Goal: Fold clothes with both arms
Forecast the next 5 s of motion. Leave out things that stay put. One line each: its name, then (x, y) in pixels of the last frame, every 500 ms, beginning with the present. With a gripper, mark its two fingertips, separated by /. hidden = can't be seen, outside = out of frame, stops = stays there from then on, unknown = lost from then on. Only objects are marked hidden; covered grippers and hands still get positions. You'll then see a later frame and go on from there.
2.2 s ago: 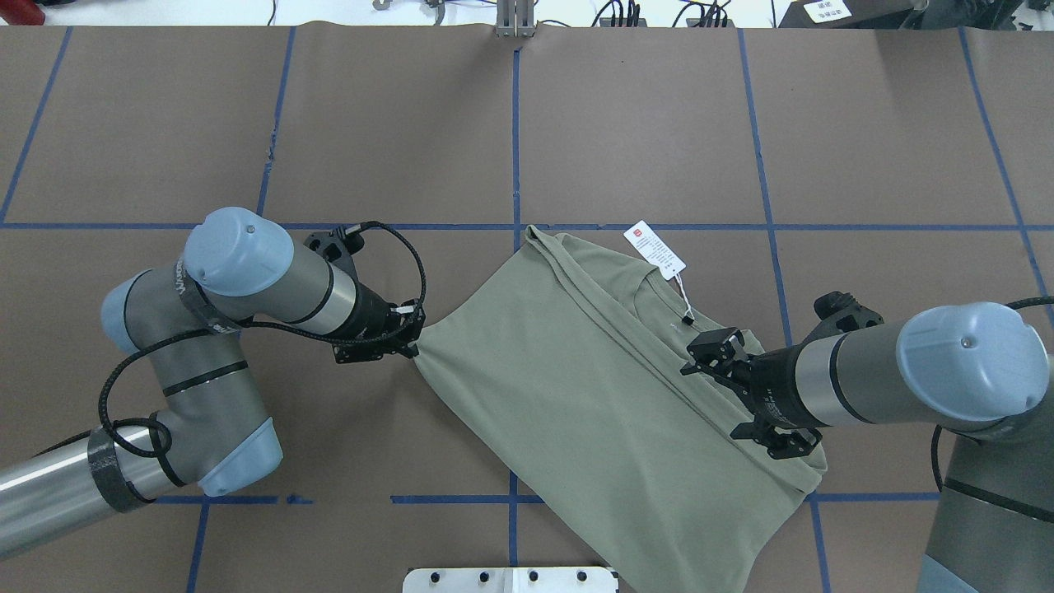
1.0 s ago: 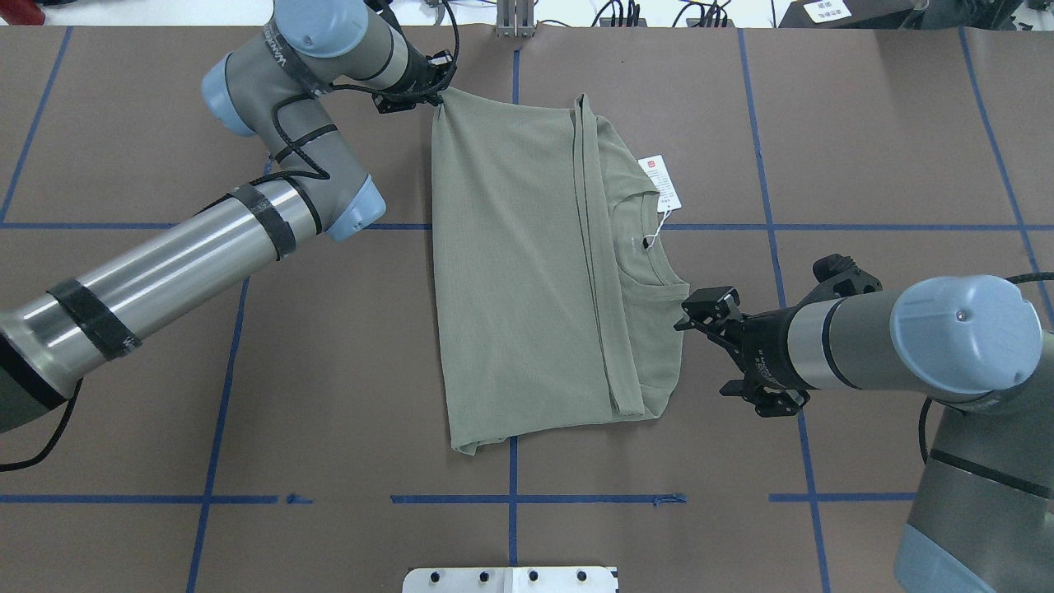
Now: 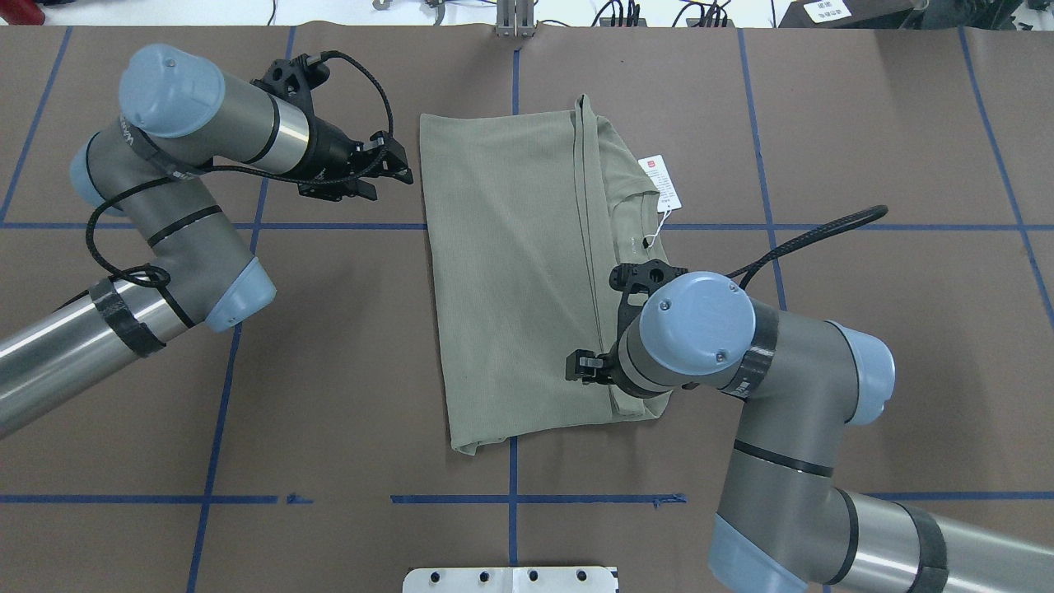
robot's right gripper: (588, 377)/(654, 383) (584, 390)/(646, 373) (605, 406)/(664, 382) (624, 404)/(681, 378) (694, 397)/(752, 368) (691, 397)/(752, 366) (623, 381)/(680, 355) (614, 384)/(654, 367) (618, 395)/(656, 378) (628, 399)/(656, 386) (648, 392)/(649, 391)

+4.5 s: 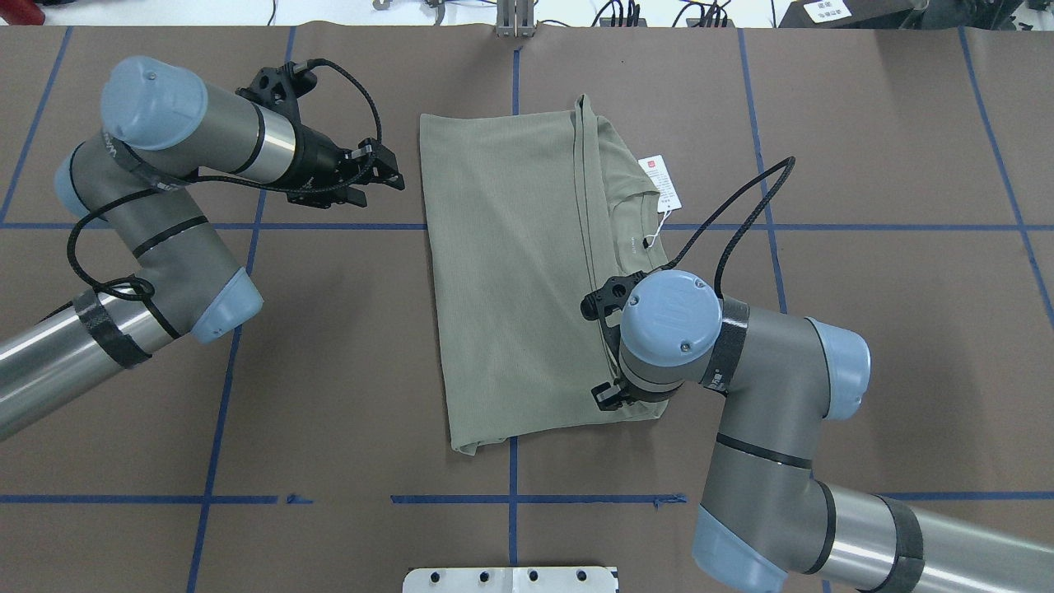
robot's right gripper: (627, 399)/(657, 385) (647, 392)/(647, 392) (685, 406)/(686, 405) (689, 427)/(690, 426) (666, 408)/(710, 403) (646, 378)/(694, 399) (632, 372)/(675, 403) (639, 369)/(685, 403) (646, 373)/(693, 408) (648, 378)/(688, 409) (658, 388)/(676, 402)

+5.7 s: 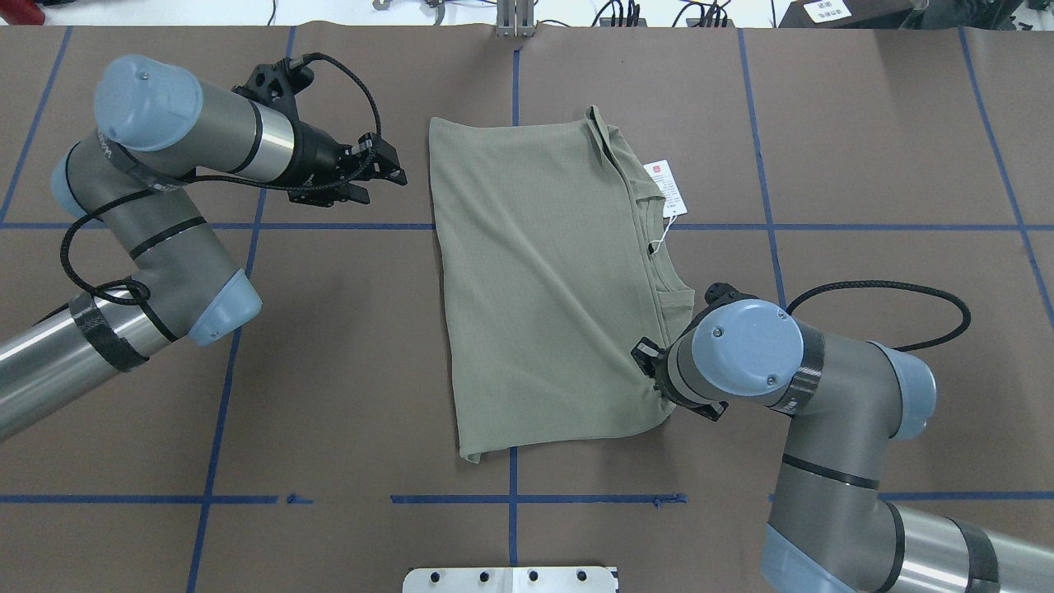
olive green shirt: (555, 285) (555, 285) (556, 287) (557, 290) (557, 290) (558, 291) (560, 303) (563, 319) (563, 289) (563, 260) (565, 242)
robot's left gripper: (369, 198)/(404, 181) (407, 254)/(439, 228) (434, 375)/(466, 349) (446, 438)/(479, 414) (453, 449)/(479, 430) (467, 436)/(470, 435) (443, 431)/(445, 429) (437, 430)/(440, 428) (458, 366)/(461, 363) (439, 235)/(441, 232) (457, 178)/(459, 176)
robot's right gripper: (661, 386)/(664, 388) (665, 388)/(668, 390) (662, 401)/(665, 404) (663, 404)/(666, 407) (663, 404)/(666, 407) (662, 405)/(666, 407) (649, 429)/(652, 432) (649, 455)/(652, 458) (659, 426)/(662, 429) (669, 307)/(672, 310) (655, 223)/(658, 226)

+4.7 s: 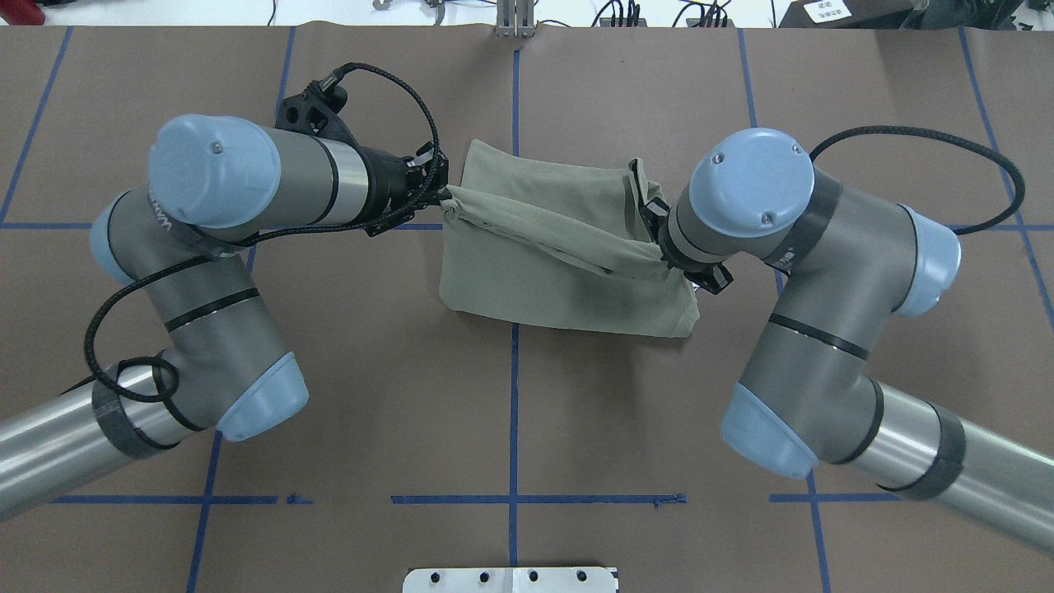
olive green shirt: (563, 245) (567, 238) (569, 220) stops
robot's left gripper: (443, 197)/(445, 195) (466, 170)/(469, 168) (445, 112)/(454, 106) (384, 109)/(432, 85) (314, 110)/(367, 99) (162, 98)/(216, 107) outside/(33, 123) outside outside stops
robot's right gripper: (667, 257)/(670, 260) (650, 208)/(653, 210) (668, 158)/(681, 164) (695, 102)/(746, 118) (747, 85)/(805, 104) (897, 93)/(960, 105) outside outside outside outside outside

